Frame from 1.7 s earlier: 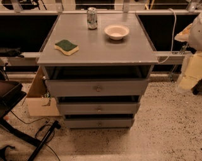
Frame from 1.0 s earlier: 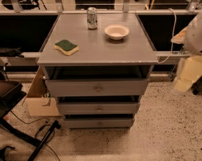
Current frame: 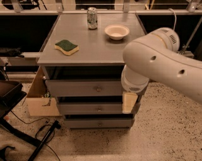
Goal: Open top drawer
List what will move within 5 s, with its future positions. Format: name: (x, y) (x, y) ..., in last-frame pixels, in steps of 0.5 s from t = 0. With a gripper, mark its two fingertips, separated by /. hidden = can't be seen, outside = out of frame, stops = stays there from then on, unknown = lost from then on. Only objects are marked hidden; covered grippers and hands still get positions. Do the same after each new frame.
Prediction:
robot gripper with yellow fingers: (126, 113)/(126, 105) (124, 112)/(123, 105) (121, 111)/(121, 104) (119, 109)/(119, 101) (118, 105)/(118, 97) (118, 102)/(118, 93) (118, 100)/(118, 94) (119, 99)/(119, 96) stops

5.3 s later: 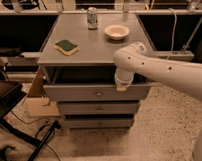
gray top drawer: (98, 84) (98, 85) (98, 86) (98, 88) (98, 90) (98, 90) (98, 90) (98, 90) (98, 90) (98, 90) (98, 92)
robot gripper with yellow fingers: (120, 97)/(120, 94) (120, 97)/(120, 94) (121, 98)/(120, 95) (122, 100)/(122, 97) (126, 102)/(125, 99) (126, 102)/(126, 99) (126, 102)/(126, 99) (126, 105)/(126, 99) (128, 112)/(127, 99) (129, 117)/(127, 102) (129, 119)/(128, 109)

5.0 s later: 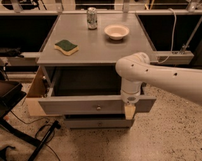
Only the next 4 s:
gray top drawer: (98, 92) (98, 96) (98, 99) (98, 100) (98, 102) stops
robot gripper with yellow fingers: (129, 119)/(128, 109) (129, 118)/(128, 112) (131, 121)/(131, 116) (132, 122)/(131, 117) (134, 125)/(133, 120) (134, 126)/(133, 121) (134, 126)/(133, 121) (135, 129)/(134, 120) (138, 137)/(134, 115)

